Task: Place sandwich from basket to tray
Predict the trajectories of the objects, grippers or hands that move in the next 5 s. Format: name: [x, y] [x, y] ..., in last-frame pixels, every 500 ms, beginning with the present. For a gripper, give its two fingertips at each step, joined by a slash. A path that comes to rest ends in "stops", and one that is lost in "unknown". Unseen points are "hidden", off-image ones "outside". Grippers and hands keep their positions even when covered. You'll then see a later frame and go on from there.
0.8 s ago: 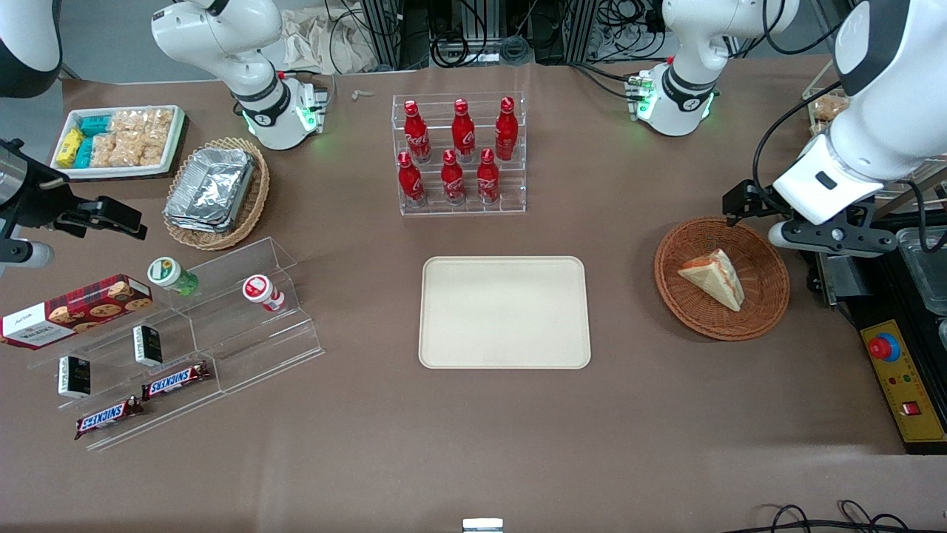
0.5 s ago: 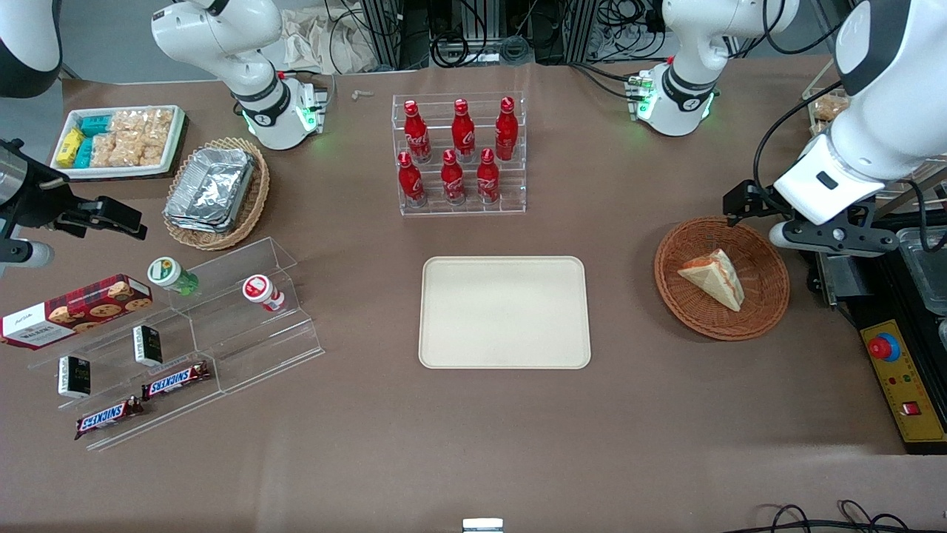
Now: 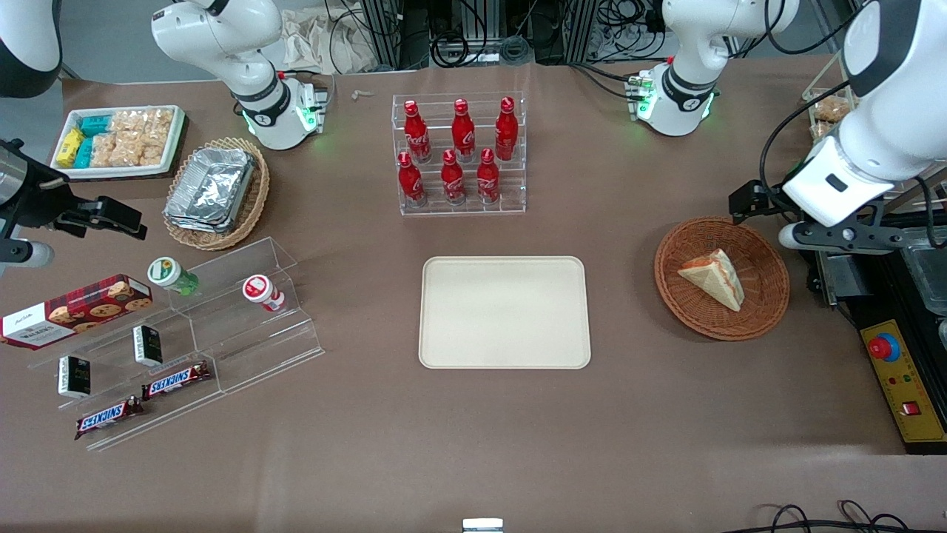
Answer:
triangular sandwich: [715, 278] [715, 278] [715, 278] [715, 278] [715, 278] [715, 278] [715, 279] [716, 281] [706, 279] [695, 277] [633, 273]
gripper: [736, 220]/[794, 224] [769, 221]/[823, 213] [763, 237]/[808, 216] [741, 251]/[774, 222] [723, 268]/[748, 237] [708, 277]/[730, 246] [704, 281]/[725, 251] [712, 276]/[721, 264] [727, 262]/[735, 256] [686, 261]/[695, 257] [616, 241]/[626, 240]

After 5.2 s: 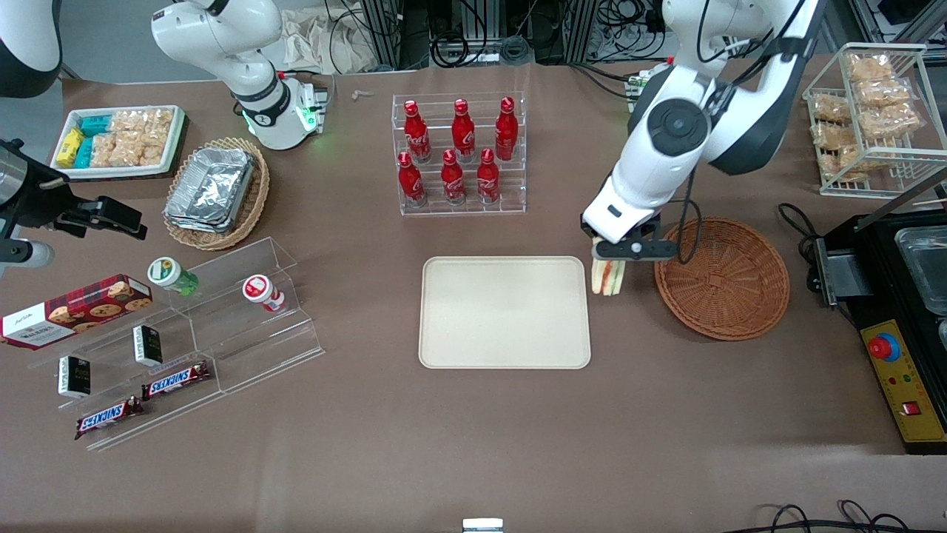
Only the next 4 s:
triangular sandwich: [607, 271] [590, 284] [573, 297] [561, 306] stops
gripper: [602, 241]/[612, 241] [583, 270]/[592, 270] [567, 287]/[575, 287] [558, 292]/[569, 292] [550, 294]/[588, 294] [573, 279]/[621, 276] [671, 251]/[725, 252] [739, 231]/[794, 234] [745, 224]/[802, 225]

